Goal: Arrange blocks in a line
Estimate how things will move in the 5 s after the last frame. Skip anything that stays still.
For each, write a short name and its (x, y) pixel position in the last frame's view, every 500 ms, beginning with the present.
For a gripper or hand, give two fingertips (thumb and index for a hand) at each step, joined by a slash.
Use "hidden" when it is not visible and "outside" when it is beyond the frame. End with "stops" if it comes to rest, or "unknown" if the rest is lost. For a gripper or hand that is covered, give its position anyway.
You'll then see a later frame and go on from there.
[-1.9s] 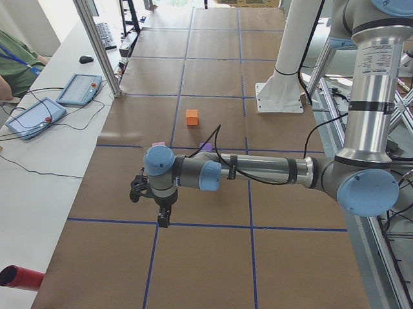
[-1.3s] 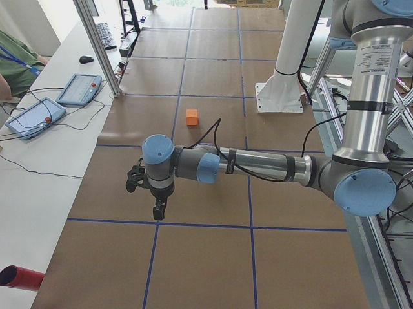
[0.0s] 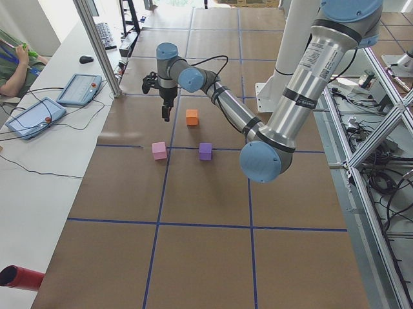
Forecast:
orange cube: (192, 117) (192, 117) (192, 117) (192, 117) (192, 117) (191, 118) (189, 125) (186, 131) (184, 137) (184, 142) (184, 145)
black two-finger gripper: (165, 118)/(167, 122) (178, 118)/(178, 117) (189, 117)/(189, 113) (190, 119)/(190, 114) (191, 120)/(191, 115) (191, 122)/(191, 117) (188, 128)/(188, 123) (185, 135)/(186, 130) (183, 141)/(183, 136) (183, 146)/(184, 141) (183, 150)/(183, 144)
person's hand: (27, 47)/(24, 44) (31, 50)/(28, 46) (35, 52)/(32, 48) (39, 55)/(36, 50) (42, 57)/(40, 53) (45, 59)/(43, 55) stops

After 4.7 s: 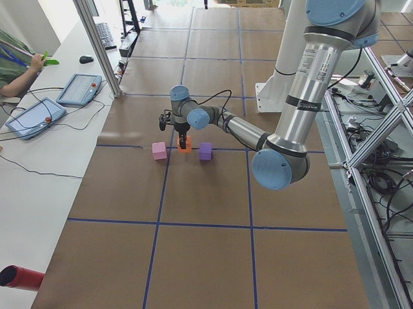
black two-finger gripper: (183, 149)/(184, 143) (182, 151)/(183, 145) (181, 153)/(182, 147) (179, 152)/(179, 147) (173, 153)/(173, 148) (160, 162)/(158, 157) (153, 182)/(150, 178) (159, 216)/(155, 213) (163, 223)/(163, 219) (167, 228)/(168, 223) (170, 230)/(170, 225)

